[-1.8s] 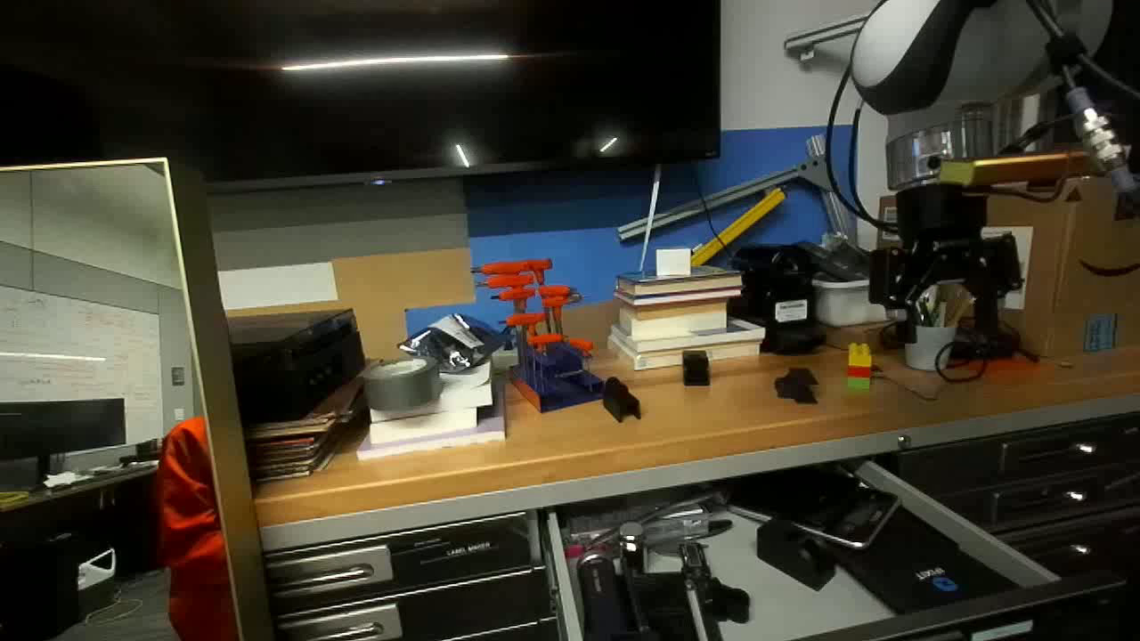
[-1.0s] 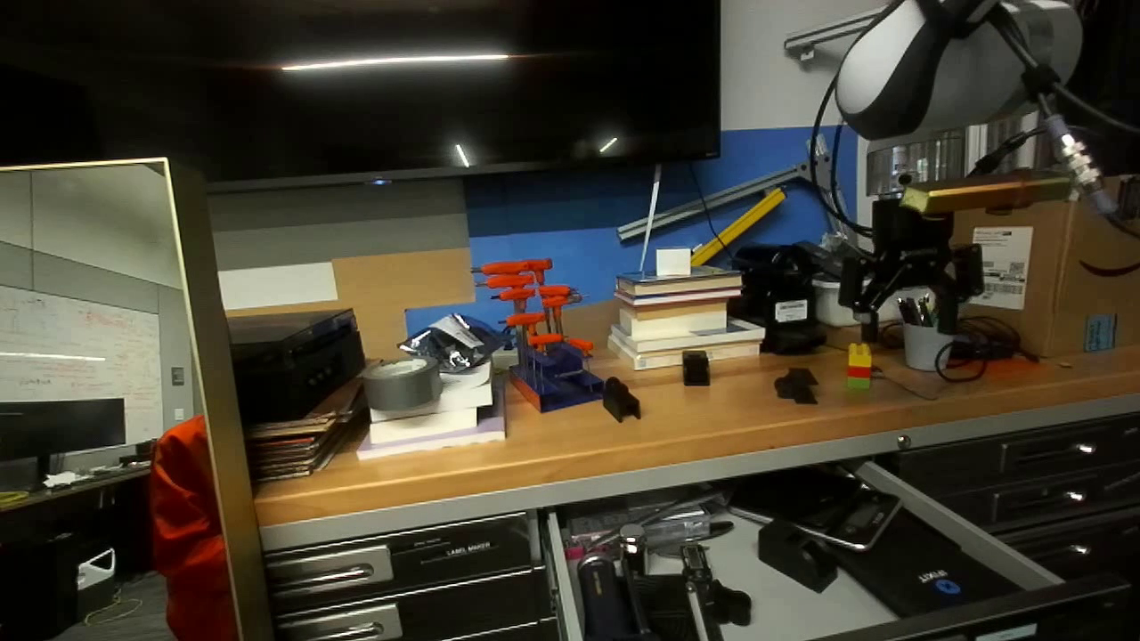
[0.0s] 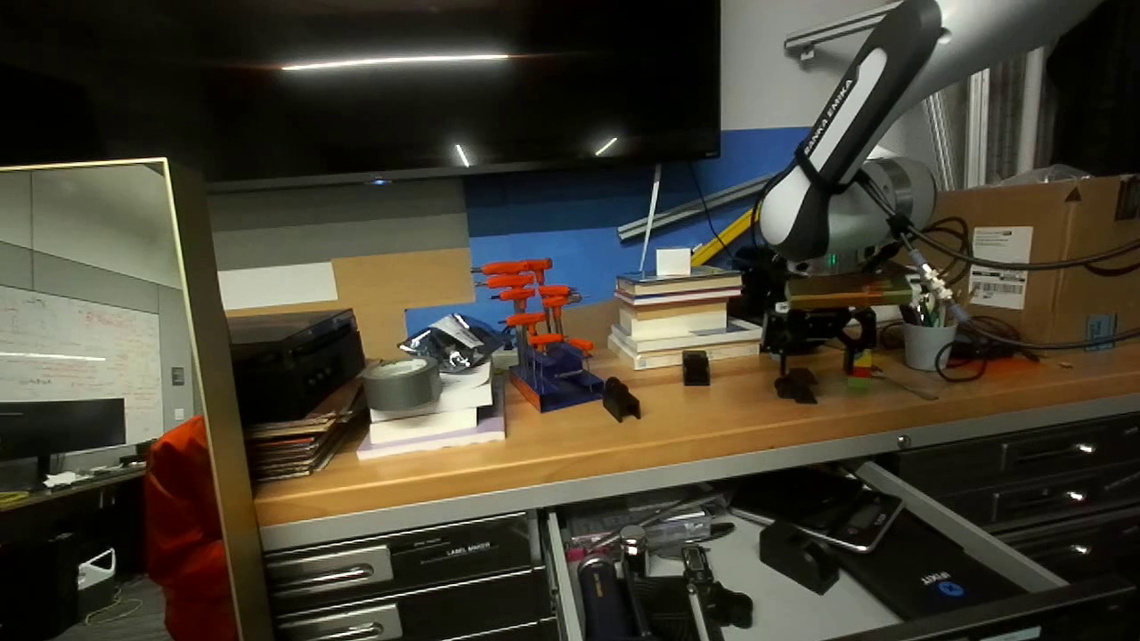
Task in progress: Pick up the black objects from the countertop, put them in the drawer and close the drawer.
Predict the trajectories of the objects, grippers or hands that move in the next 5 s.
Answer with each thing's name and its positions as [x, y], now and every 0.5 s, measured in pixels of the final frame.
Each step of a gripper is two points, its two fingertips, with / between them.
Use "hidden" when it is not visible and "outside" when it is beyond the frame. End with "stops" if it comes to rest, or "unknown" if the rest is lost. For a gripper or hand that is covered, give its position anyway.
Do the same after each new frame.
flat black plastic bracket: [796, 385] [796, 385] [796, 385] [797, 385] [803, 387] [811, 393] [830, 425] [854, 488] [856, 545] [833, 588] [837, 613]
gripper: [847, 371]/[786, 373] [831, 378]/[773, 379] [833, 383]/[776, 384] [836, 387]/[781, 388] [818, 391]/[795, 392] [829, 396]/[806, 398] [844, 415]/[819, 419] [876, 485]/[848, 487] [881, 537]/[850, 533] [852, 578]/[822, 568] outside/[826, 623]

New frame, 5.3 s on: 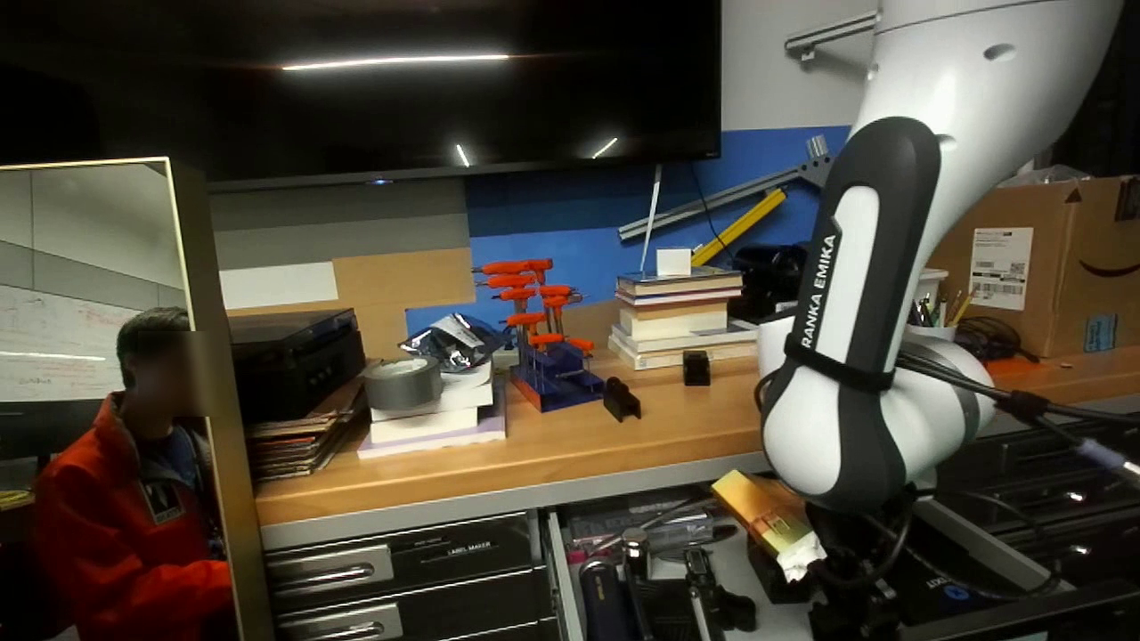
gripper: outside/[842, 624] [887, 636]/[850, 598] [868, 571]/[802, 532] [854, 438]/[782, 429] [791, 391]/[729, 390] [746, 381]/[695, 384] [732, 375]/[685, 377] [724, 379]/[678, 380] [709, 376]/[683, 377] [721, 378]/[696, 382] [714, 386]/[687, 392]

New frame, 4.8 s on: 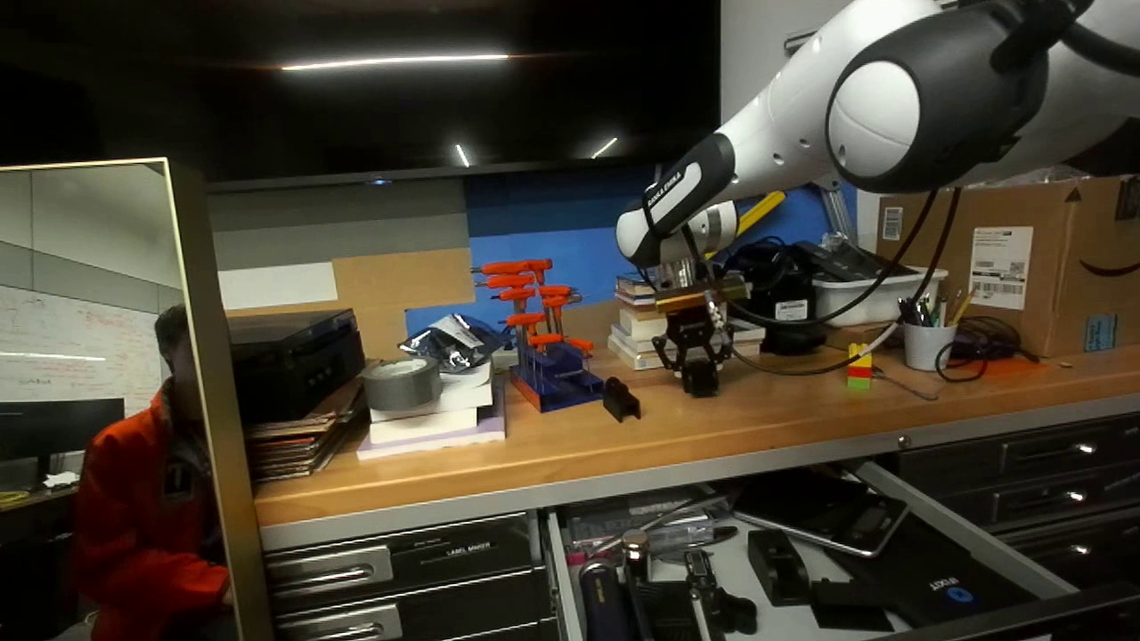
small black block: [700, 377] [715, 393] [730, 408] [760, 445] [779, 532] [764, 571] [754, 568] [749, 566] stops
large black wedge-shaped mount: [778, 566] [778, 566] [778, 566] [778, 566] [778, 566] [779, 565] [784, 562] [790, 557] [792, 549] stops
gripper: [717, 383]/[691, 388] [716, 390]/[688, 395] [746, 414]/[714, 419] [778, 448]/[742, 450] [801, 544]/[760, 543] [769, 582]/[728, 581] [757, 584]/[720, 583] [763, 579]/[727, 579] [764, 568]/[725, 569] [770, 544]/[706, 547] [747, 481]/[685, 490]

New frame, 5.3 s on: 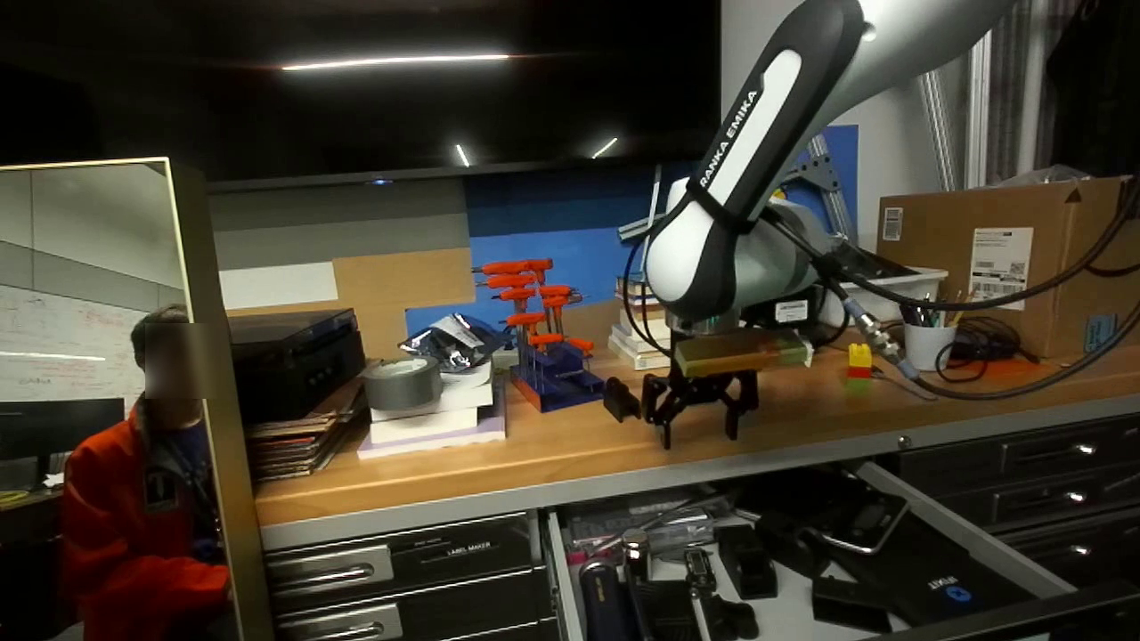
long black plastic clip: [620, 399] [620, 399] [621, 399] [624, 398] [626, 397] [633, 398] [663, 409] [693, 429] [720, 483] [748, 552] [793, 589]
gripper: [729, 438]/[669, 447] [695, 382]/[640, 392] [669, 384]/[618, 393] [657, 395]/[609, 403] [648, 405]/[614, 411] [643, 406]/[623, 410] [672, 415]/[651, 420] [716, 437]/[689, 440] [729, 494]/[700, 491] [762, 567]/[735, 554] [813, 597]/[791, 579]

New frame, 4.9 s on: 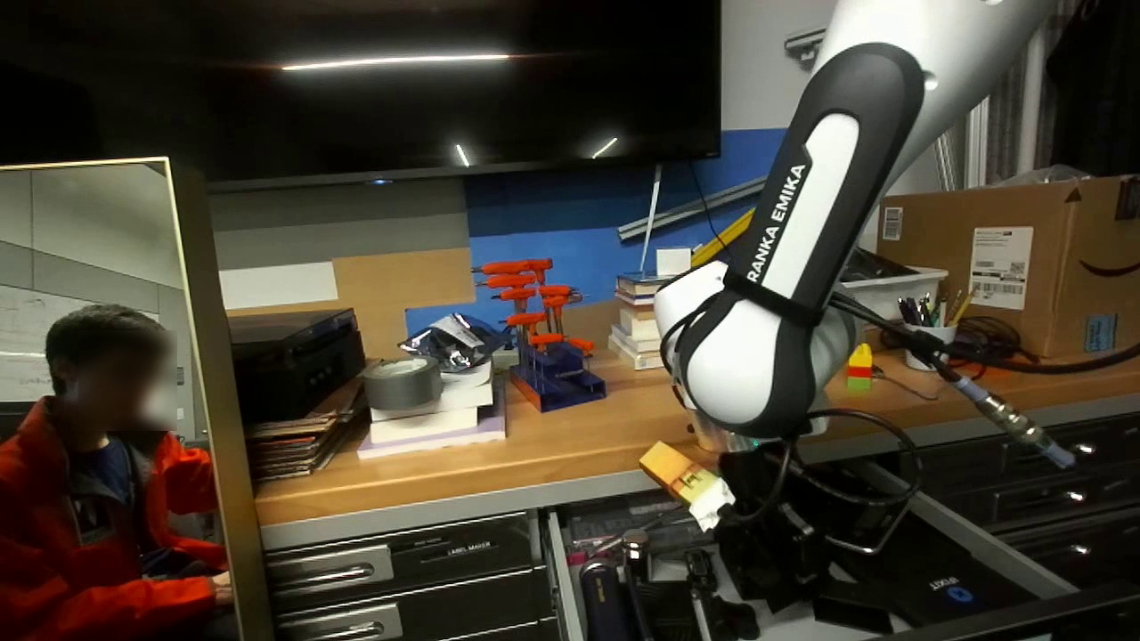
long black plastic clip: [789, 586] [815, 606] [810, 621] [796, 623] [796, 623] [796, 623] [796, 623] [796, 623] [796, 620] hidden hidden
black metal drawer with gray interior: [802, 566] [802, 566] [802, 566] [802, 566] [802, 566] [802, 566] [802, 566] [801, 566] [797, 564] [774, 560] [745, 552]
gripper: [806, 592]/[783, 574] [838, 627]/[816, 606] [828, 639]/[807, 616] outside/[780, 608] [795, 584]/[746, 547] [821, 568]/[771, 541] outside/[828, 611] outside outside/[813, 628] [839, 619]/[784, 559] [796, 572]/[749, 520]

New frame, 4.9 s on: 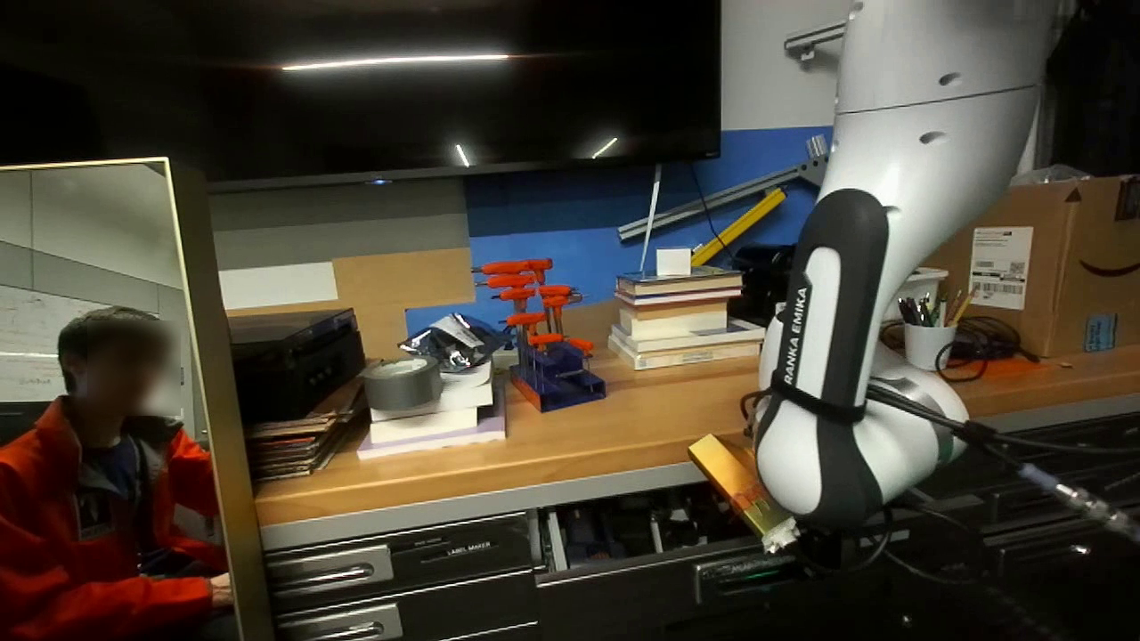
black metal drawer with gray interior: [748, 554] [736, 547] [734, 545] [734, 545] [734, 545] [732, 543] [724, 539] [713, 535] stops
gripper: [800, 577]/[753, 524] [795, 538]/[748, 495] [808, 521]/[756, 488] [856, 545]/[798, 524] [879, 596]/[817, 582] [878, 637]/[816, 623] outside/[765, 606] outside/[731, 590] [757, 635]/[716, 582] [771, 633]/[724, 588] [824, 586]/[777, 554]

